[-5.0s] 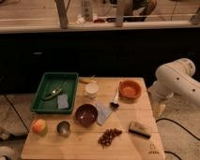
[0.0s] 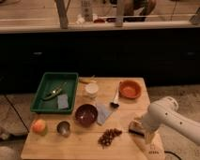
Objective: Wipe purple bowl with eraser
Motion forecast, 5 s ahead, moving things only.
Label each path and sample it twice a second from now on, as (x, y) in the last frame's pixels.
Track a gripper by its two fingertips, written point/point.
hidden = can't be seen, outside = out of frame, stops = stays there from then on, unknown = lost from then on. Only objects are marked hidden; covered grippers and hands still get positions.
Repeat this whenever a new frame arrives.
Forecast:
wooden eraser with black felt: (140, 130) (139, 129) (137, 128) (136, 126) (135, 125) (134, 124) (133, 122) (132, 121) (130, 120) (129, 119) (128, 117)
robot's right gripper: (147, 142)/(136, 120) (146, 142)/(135, 121) (146, 143)/(135, 121) (146, 143)/(135, 122) (143, 140)/(136, 126) (142, 133)/(141, 130) (141, 129)/(139, 127) (139, 127)/(137, 124) (134, 124)/(132, 121) (129, 120)/(128, 118) (124, 117)/(123, 115)

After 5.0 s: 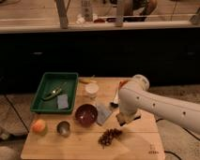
wooden eraser with black felt: (128, 117) (124, 117) (121, 116) (117, 115) (113, 114) (109, 114) (106, 113) (102, 112) (98, 111) (94, 111) (91, 110)
robot's right gripper: (124, 117)/(123, 115) (119, 115)/(118, 113) (114, 113)/(113, 111) (107, 111)/(105, 109) (101, 111)/(99, 109) (96, 110)/(95, 108) (93, 109)/(92, 107) (90, 109)/(89, 107) (88, 110)/(86, 108) stops

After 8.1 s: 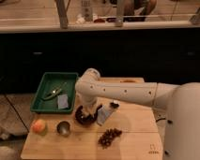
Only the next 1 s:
wooden eraser with black felt: (91, 110) (91, 109) (85, 107)
robot's right gripper: (88, 111)/(86, 109) (88, 110)/(86, 109) (82, 110)/(80, 108)

